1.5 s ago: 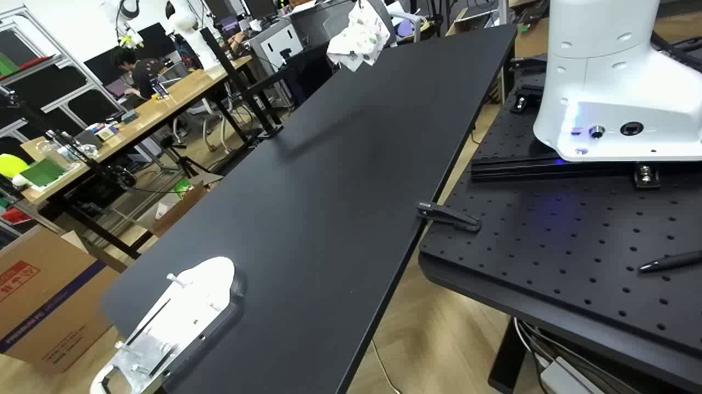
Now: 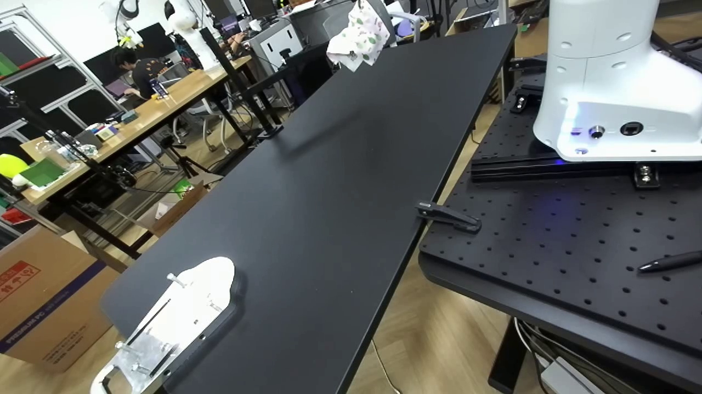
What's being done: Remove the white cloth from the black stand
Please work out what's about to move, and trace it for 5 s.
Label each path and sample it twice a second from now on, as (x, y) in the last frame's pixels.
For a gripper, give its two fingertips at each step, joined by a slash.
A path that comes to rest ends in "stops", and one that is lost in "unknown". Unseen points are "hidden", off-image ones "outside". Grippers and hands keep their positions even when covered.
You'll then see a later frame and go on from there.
white patterned cloth: (359, 38) (359, 38) (359, 38) (359, 38) (359, 38) (359, 38) (359, 38) (358, 38) (351, 34) (333, 57) (336, 98)
black robot gripper: outside outside outside outside (347, 7)/(369, 0) (353, 6)/(366, 0) (357, 6)/(363, 3) (356, 10)/(361, 8) outside (304, 17)/(309, 15) (298, 32)/(307, 28)

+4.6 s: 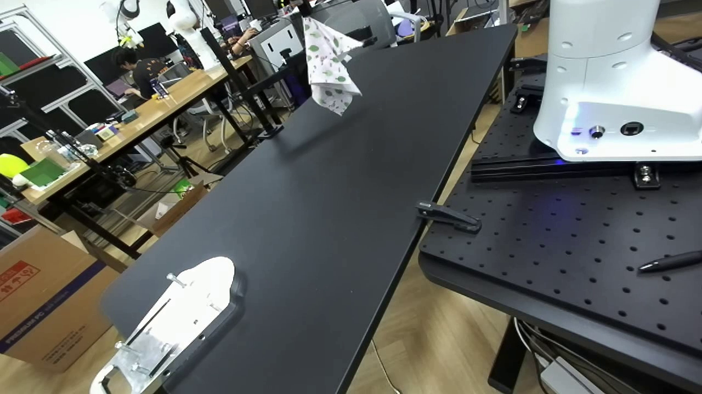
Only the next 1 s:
white patterned cloth: (329, 63) (337, 107) (355, 137)
black robot gripper: (304, 17)/(309, 15) (297, 36)/(306, 31) (294, 42)/(316, 29)

